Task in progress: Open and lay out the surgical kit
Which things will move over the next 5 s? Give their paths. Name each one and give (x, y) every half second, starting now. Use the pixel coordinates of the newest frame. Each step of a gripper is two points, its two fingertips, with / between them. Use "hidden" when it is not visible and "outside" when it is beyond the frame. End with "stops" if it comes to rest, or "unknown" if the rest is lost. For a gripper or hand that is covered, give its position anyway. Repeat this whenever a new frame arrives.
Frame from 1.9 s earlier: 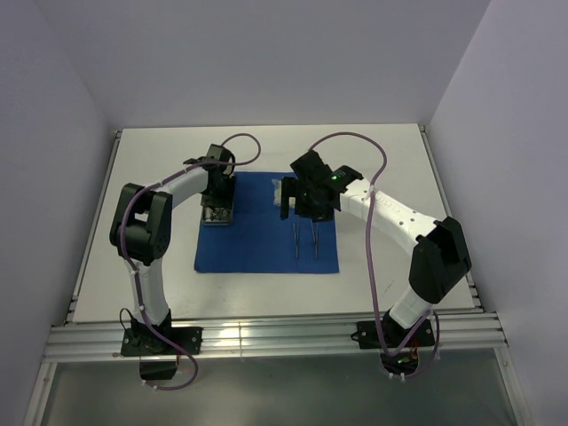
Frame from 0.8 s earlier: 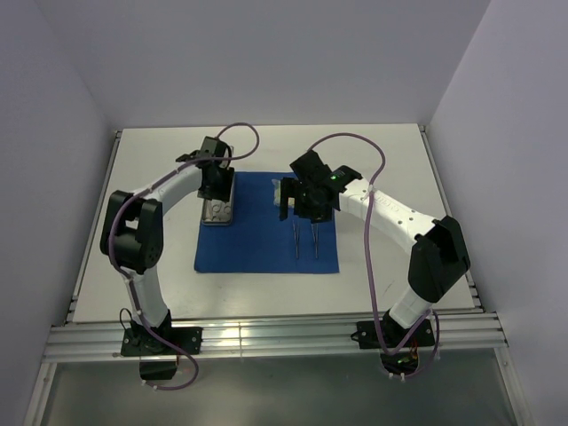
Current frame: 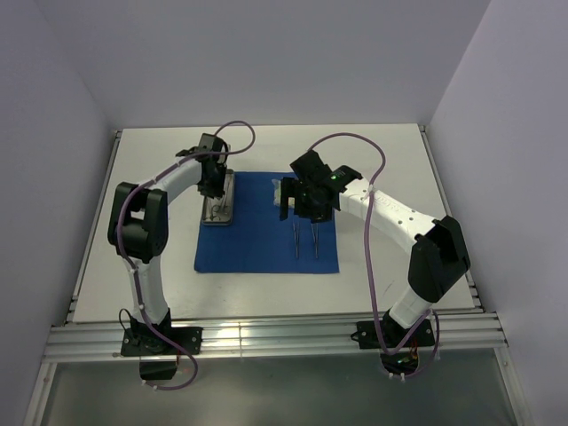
right gripper: (282, 220)/(315, 223) (282, 220)/(315, 223) (283, 220)/(315, 222) (284, 219)/(316, 222) (282, 216)/(314, 219) (268, 205)/(299, 210) (250, 198)/(273, 207) (231, 200)/(245, 212) (224, 197)/(237, 211) (228, 190)/(242, 202) (233, 196)/(246, 208)

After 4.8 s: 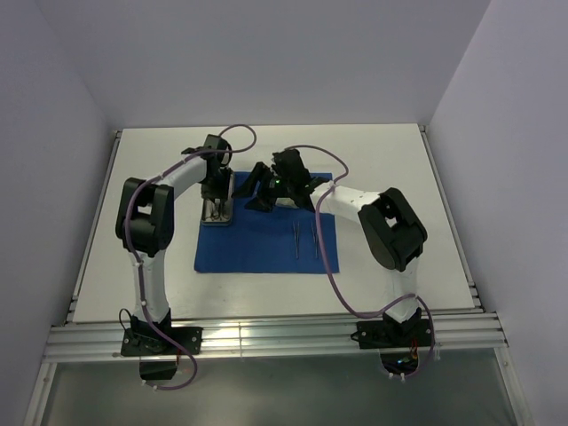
steel surgical scissors: (218, 202) (218, 202) (217, 200) (216, 195) (217, 185) (221, 184) (228, 190) (233, 198) (245, 221) (248, 233) (246, 234)
left gripper: (212, 203)/(224, 204) (216, 202)/(223, 202) (217, 199)/(221, 199) (215, 192)/(218, 192) (216, 181)/(220, 181) (219, 180)/(222, 180) (214, 178)/(226, 177) (218, 193)/(231, 191) (227, 208)/(236, 205) (237, 216)/(243, 212) (245, 220)/(249, 215)
right gripper: (233, 196)/(246, 208) (234, 196)/(247, 208) (234, 196)/(248, 208) (232, 194)/(245, 205) (224, 195)/(236, 203) (219, 199)/(224, 204) (224, 205)/(226, 208) (229, 212)/(232, 215) (241, 237)/(244, 240) (245, 251)/(248, 253) (243, 252)/(247, 254)

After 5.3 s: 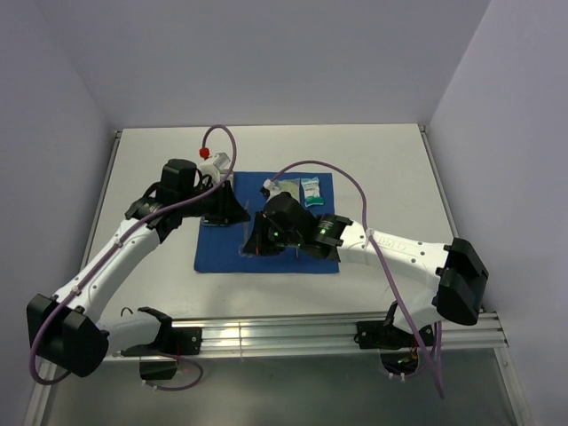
steel surgical scissors: (246, 233) (247, 232) (248, 226) (248, 223) (246, 224) (246, 223) (243, 224) (249, 234) (258, 244) stops
left gripper: (247, 221)/(251, 217) (247, 221)/(250, 218) (248, 216)/(251, 212) (250, 213)/(252, 210) (249, 214)/(251, 210) (249, 213)/(252, 209) (222, 163)/(199, 144) (194, 148)/(160, 117) (191, 165)/(162, 132) (194, 169)/(165, 136) (195, 171)/(166, 138)
right gripper: (243, 251)/(247, 253) (241, 251)/(252, 255) (246, 242)/(269, 252) (250, 234)/(272, 244) (244, 231)/(254, 237) (241, 230)/(244, 234) (239, 228)/(243, 230) (246, 236)/(250, 237) (256, 247)/(260, 247) stops

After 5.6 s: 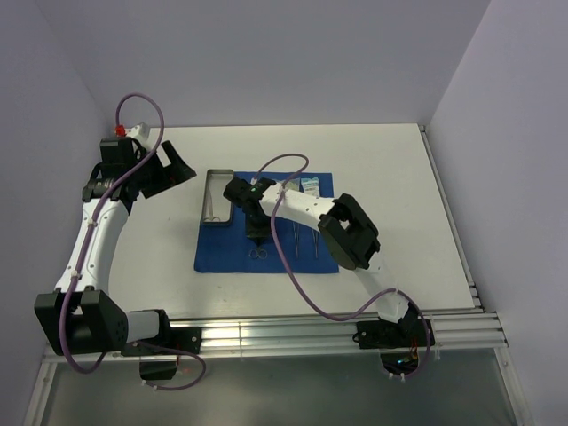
steel ring-handled clamp: (211, 207) (211, 207) (211, 207) (211, 207) (211, 207) (211, 207) (211, 207) (216, 201) (219, 195) stops
left gripper: (196, 174)/(168, 140) (197, 175)/(169, 142) (197, 176)/(169, 142) (197, 180)/(174, 146) (203, 198)/(201, 177) (203, 215)/(220, 214) (204, 219)/(221, 217) (212, 210)/(222, 209) (214, 204)/(225, 203) stops
right gripper: (257, 246)/(260, 246) (257, 246)/(261, 246) (254, 245)/(264, 245) (243, 231)/(278, 233) (254, 208)/(289, 213) (265, 210)/(299, 215) (270, 209)/(304, 215) stops

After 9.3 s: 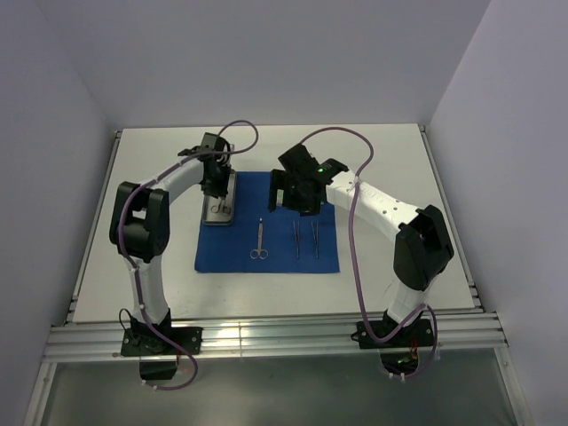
steel ring-handled clamp: (222, 198) (222, 198) (221, 196) (220, 196) (221, 192) (224, 188) (228, 185) (233, 186) stops
left gripper: (219, 198)/(224, 198) (221, 202)/(224, 202) (220, 201)/(224, 201) (218, 200)/(222, 200) (218, 194)/(222, 194) (221, 191)/(224, 190) (224, 188)/(227, 187) (229, 189)/(232, 188) (231, 190)/(236, 189) (227, 190)/(240, 189) (225, 190)/(240, 188)
right gripper: (272, 211)/(304, 216) (272, 211)/(304, 216) (272, 211)/(304, 216) (271, 211)/(303, 215) (266, 208)/(295, 213) (252, 203)/(276, 210) (239, 199)/(259, 207) (234, 198)/(249, 206) (235, 199)/(242, 204) (236, 202)/(238, 204) (235, 203)/(237, 205)

